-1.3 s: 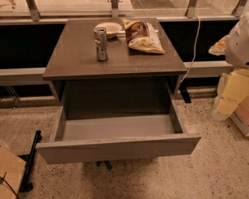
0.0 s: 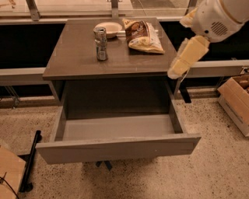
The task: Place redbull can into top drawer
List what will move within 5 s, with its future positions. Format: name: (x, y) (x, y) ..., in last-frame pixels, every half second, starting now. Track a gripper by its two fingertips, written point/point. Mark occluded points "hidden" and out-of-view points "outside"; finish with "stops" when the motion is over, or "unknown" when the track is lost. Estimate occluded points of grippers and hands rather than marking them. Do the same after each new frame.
silver Red Bull can: (101, 44) (101, 44) (101, 44) (101, 44) (101, 44) (101, 44) (101, 44) (101, 44) (101, 44) (104, 43) (107, 46)
robot gripper with yellow fingers: (172, 76)/(181, 22) (152, 70)/(163, 25) (140, 68)/(154, 28) (131, 68)/(146, 30) (116, 65)/(133, 33) (106, 61)/(122, 34) (98, 58)/(112, 35) (94, 55)/(106, 35) (96, 49)/(100, 41) (99, 49)/(103, 40) (101, 52)/(105, 43)

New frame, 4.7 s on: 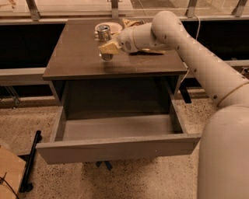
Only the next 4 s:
silver Red Bull can: (105, 43) (108, 50) (109, 73) (110, 94) (111, 102) (113, 109) (115, 114) (117, 118) (118, 119)
robot gripper with yellow fingers: (100, 49)/(104, 40) (103, 58)/(106, 47) (105, 82)/(108, 69) (106, 103)/(109, 89) (108, 112)/(110, 98) (110, 117)/(112, 104) (112, 123)/(114, 110) (113, 127)/(116, 114) (114, 126)/(116, 114)

